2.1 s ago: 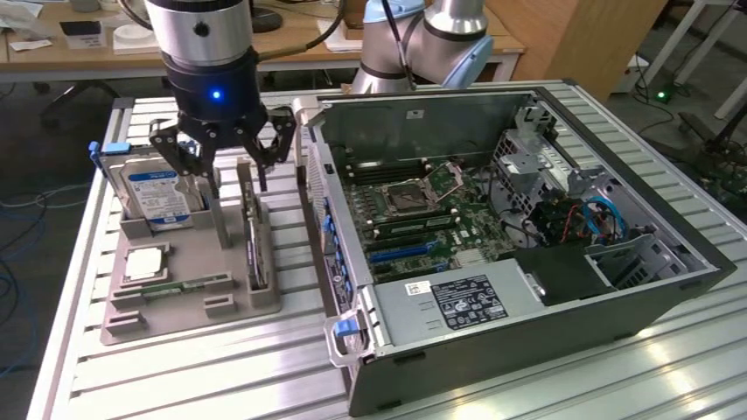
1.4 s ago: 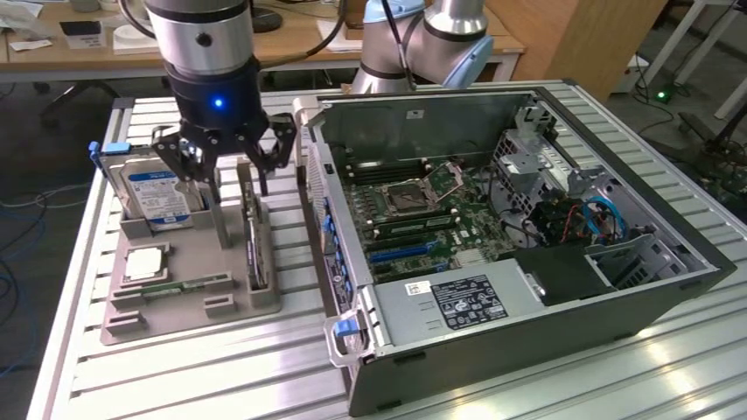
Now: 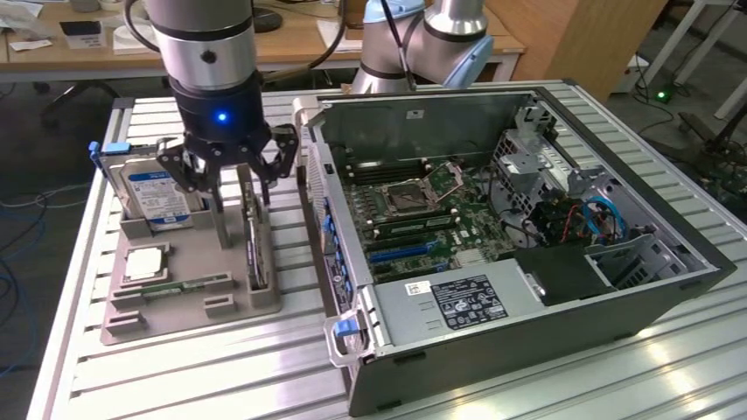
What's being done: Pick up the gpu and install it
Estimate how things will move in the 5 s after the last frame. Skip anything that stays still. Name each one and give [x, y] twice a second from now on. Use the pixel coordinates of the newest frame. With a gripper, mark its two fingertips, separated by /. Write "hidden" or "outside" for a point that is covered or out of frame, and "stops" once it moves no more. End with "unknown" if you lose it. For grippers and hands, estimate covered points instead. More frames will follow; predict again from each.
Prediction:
gripper: [265, 202]/[223, 208] [265, 206]/[224, 212] [266, 209]/[225, 215] [267, 211]/[226, 218] [269, 213]/[229, 220] [272, 215]/[232, 222] [271, 220]/[231, 227] [271, 224]/[232, 230] [272, 227]/[233, 232] [272, 231]/[234, 237] [272, 236]/[235, 241]

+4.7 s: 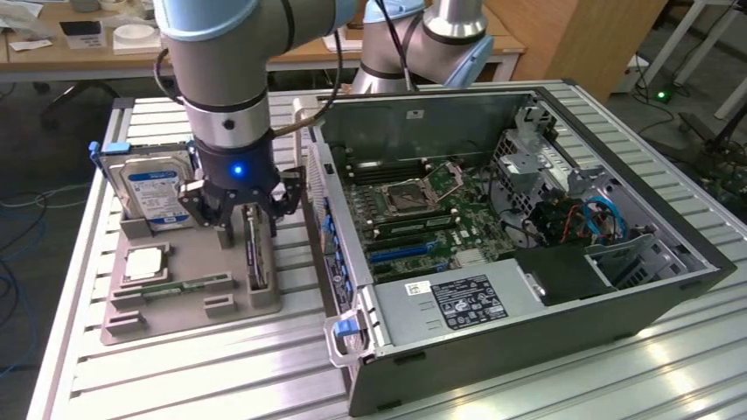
gripper: [272, 233]/[234, 238] [273, 237]/[235, 242] [273, 240]/[236, 245] [273, 243]/[236, 248] [273, 244]/[237, 249] [272, 244]/[238, 249] [266, 246]/[240, 249] [266, 247]/[239, 250] [267, 247]/[241, 250] stops

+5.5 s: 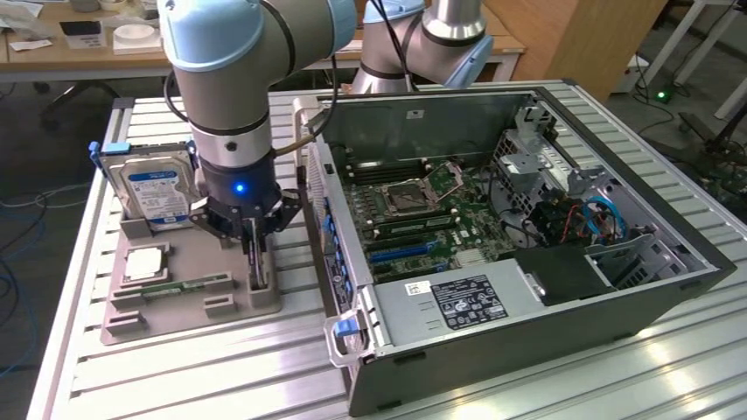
slim graphics card: [253, 237] [253, 237] [253, 237] [252, 231] [250, 223] [248, 216] [247, 208] [245, 200] [243, 189] [241, 177] [239, 165]
gripper: [264, 247]/[247, 250] [262, 248]/[249, 249] [262, 248]/[249, 249] [262, 248]/[249, 249] [261, 238]/[247, 239] [259, 228]/[245, 230] [256, 213]/[242, 214] [255, 203]/[240, 205] [253, 193]/[238, 194] [251, 181]/[235, 183] [249, 169]/[233, 171]

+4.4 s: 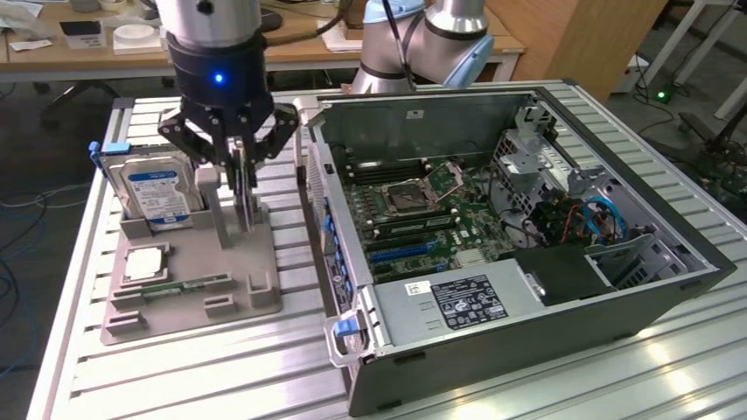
slim graphics card: [242, 180] [239, 167] [237, 156] [235, 145] [232, 134] [230, 124] [233, 123] [237, 123] [240, 123] [248, 122] [255, 121]
gripper: [251, 184]/[236, 185] [250, 172]/[233, 173] [247, 160]/[231, 161] [245, 147]/[228, 148] [243, 136]/[226, 137] [242, 130]/[224, 131] [242, 130]/[224, 130] [246, 129]/[228, 130] [252, 129]/[234, 130] [259, 128]/[241, 129] [266, 128]/[248, 129]

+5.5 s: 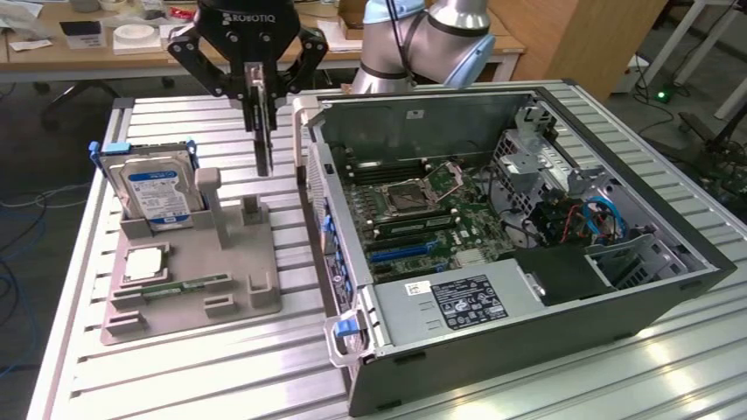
slim graphics card: [261, 121] [267, 121] [273, 120] [279, 119] [284, 118] [290, 118] [295, 117] [300, 117] [305, 117] [310, 116] [315, 116]
gripper: [270, 127]/[253, 128] [275, 127]/[258, 128] [281, 126]/[264, 127] [287, 126]/[270, 127] [292, 126]/[276, 126] [297, 125]/[280, 126] [301, 125]/[285, 126] [307, 125]/[290, 125] [311, 124]/[295, 125] [315, 125]/[299, 125] [319, 125]/[303, 126]

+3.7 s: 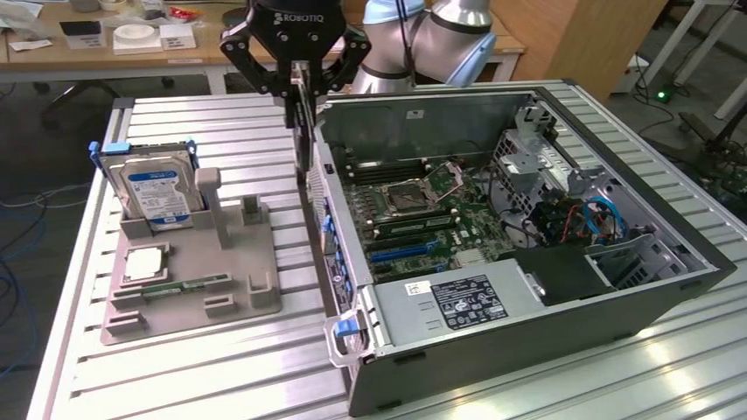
slim graphics card: [302, 117] [307, 116] [312, 116] [317, 116] [322, 116] [329, 115] [336, 115] [343, 114] [350, 113] [358, 113] [365, 112]
gripper: [308, 124]/[292, 125] [313, 124]/[296, 125] [317, 125]/[300, 126] [321, 125]/[305, 126] [326, 124]/[310, 125] [332, 124]/[316, 125] [339, 123]/[323, 124] [345, 123]/[330, 124] [352, 122]/[337, 123] [359, 122]/[344, 123] [366, 121]/[351, 122]

